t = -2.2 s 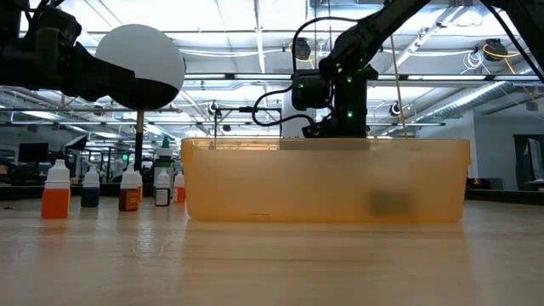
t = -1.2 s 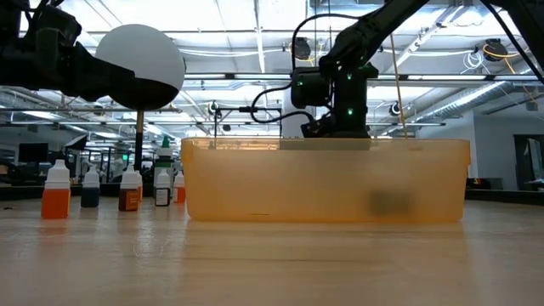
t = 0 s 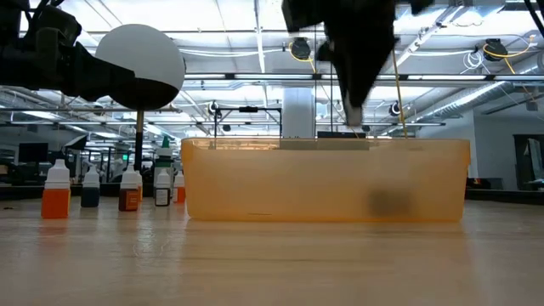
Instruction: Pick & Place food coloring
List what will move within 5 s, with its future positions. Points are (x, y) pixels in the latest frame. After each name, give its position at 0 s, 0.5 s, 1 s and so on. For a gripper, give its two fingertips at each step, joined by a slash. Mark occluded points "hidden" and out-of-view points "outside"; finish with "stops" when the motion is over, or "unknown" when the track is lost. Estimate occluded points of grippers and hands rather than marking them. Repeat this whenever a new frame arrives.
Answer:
dark green food coloring bottle: (353, 110) (366, 176) (379, 192) stops
robot's left gripper: (141, 81)/(138, 75) (141, 81)/(138, 75) (141, 81)/(138, 75) (141, 81)/(138, 75) (141, 81)/(138, 75) (141, 81)/(138, 75) (141, 81)/(138, 75) (142, 81)/(138, 72) (141, 85)/(136, 75) (135, 109)/(136, 98) (134, 147)/(143, 142)
robot's right gripper: (361, 107)/(358, 107) (365, 163)/(362, 163) (375, 180)/(371, 181) (378, 150)/(368, 153) (383, 43)/(374, 58) (403, 12)/(399, 22) (430, 29)/(422, 42) (434, 51)/(426, 63) (428, 66)/(419, 78) stops

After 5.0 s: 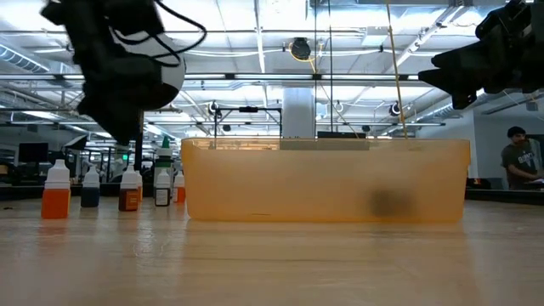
orange food coloring bottle: (136, 186) (136, 186) (136, 186) (136, 186) (150, 141) (200, 129) (243, 171) (254, 194) stops
robot's left gripper: (134, 147)/(143, 142) (133, 178)/(143, 179) (137, 193)/(146, 194) (137, 193)/(143, 195) (140, 170)/(142, 170) (215, 106)/(216, 105) (252, 175)/(252, 176) (261, 199)/(262, 200) (242, 131)/(245, 131) (194, 147)/(201, 146) (180, 182)/(188, 186)

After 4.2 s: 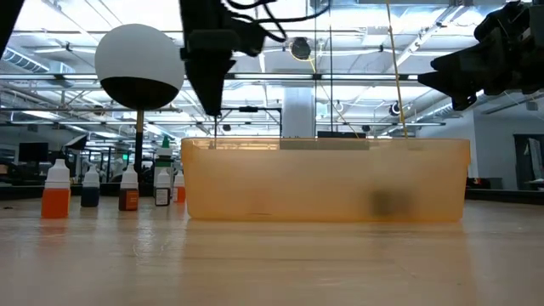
orange food coloring bottle: (179, 188) (179, 188) (179, 188) (179, 188) (179, 179) (202, 140) (238, 127) (239, 187) hidden hidden hidden
robot's left gripper: (213, 117)/(217, 118) (184, 169)/(192, 171) (185, 187)/(192, 191) (180, 192)/(186, 196) (181, 193)/(183, 195) (206, 131)/(208, 131) (246, 135)/(247, 134) (237, 193)/(237, 195) (236, 175)/(239, 179) (195, 126)/(201, 127) (174, 168)/(184, 169)

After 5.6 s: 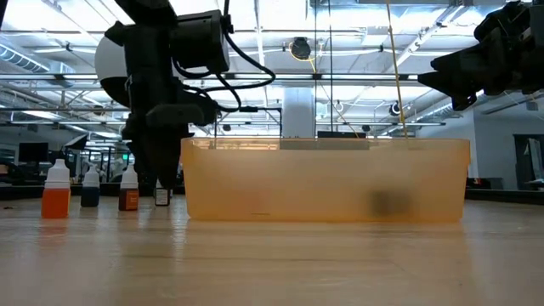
black bottle with white label: (162, 188) (162, 188) (167, 169) (227, 111) (230, 188) (230, 190) stops
blue food coloring bottle: (90, 188) (90, 188) (90, 188) (90, 188) (90, 188) (90, 188) (90, 188) (90, 188) (90, 188) (93, 185) (201, 103)
robot's left gripper: (163, 189)/(174, 191) (165, 190)/(172, 191) (175, 170)/(177, 170) (235, 113)/(236, 111) (237, 191)/(238, 191) (231, 146)/(238, 142) (134, 113)/(143, 115) (87, 165)/(100, 168) (91, 190)/(103, 192) (92, 190)/(95, 191) (221, 72)/(224, 69)

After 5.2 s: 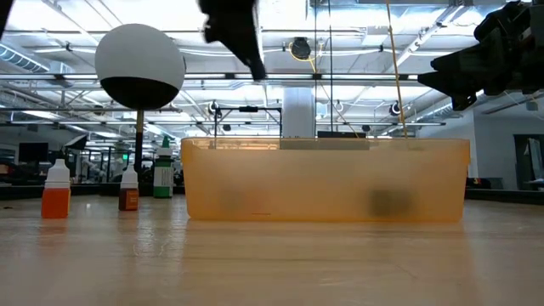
blue food coloring bottle: (255, 63) (277, 169) (264, 193) stops
dark red food coloring bottle: (128, 189) (128, 189) (128, 189) (128, 189) (128, 189) (128, 189) (128, 189) (134, 187) (163, 176) (191, 165) (209, 167)
robot's left gripper: (258, 65)/(260, 62) (275, 166)/(275, 165) (262, 183)/(264, 183) (250, 147)/(252, 143) (172, 124)/(178, 125) (140, 173)/(148, 173) (128, 194)/(137, 197) (129, 195)/(132, 196) (183, 125)/(185, 124) (220, 121)/(221, 117) (209, 169)/(210, 167)

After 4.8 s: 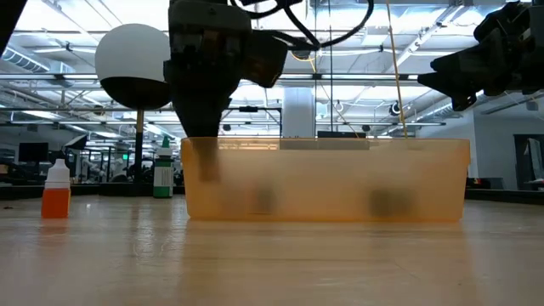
dark green food coloring bottle: (381, 195) (372, 195) (367, 196) stops
orange food coloring bottle: (255, 196) (245, 196) (239, 196) stops
blue food coloring bottle: (265, 194) (257, 194) (252, 194) stops
dark red food coloring bottle: (208, 159) (210, 180) (216, 194) stops
orange food coloring bottle: (56, 190) (56, 190) (56, 190) (56, 190) (56, 190) (56, 190) (56, 190) (56, 190) (130, 127) (219, 54) hidden
translucent orange plastic bin: (326, 180) (317, 180) (311, 179) stops
robot's left gripper: (207, 161)/(208, 159) (205, 186)/(206, 185) (213, 181)/(217, 177) (199, 109)/(201, 101) (87, 139)/(93, 139) (65, 190)/(71, 193) (61, 193)/(66, 195) (65, 193)/(66, 194) (143, 122)/(144, 120) (232, 66)/(234, 64) (231, 117)/(233, 115)

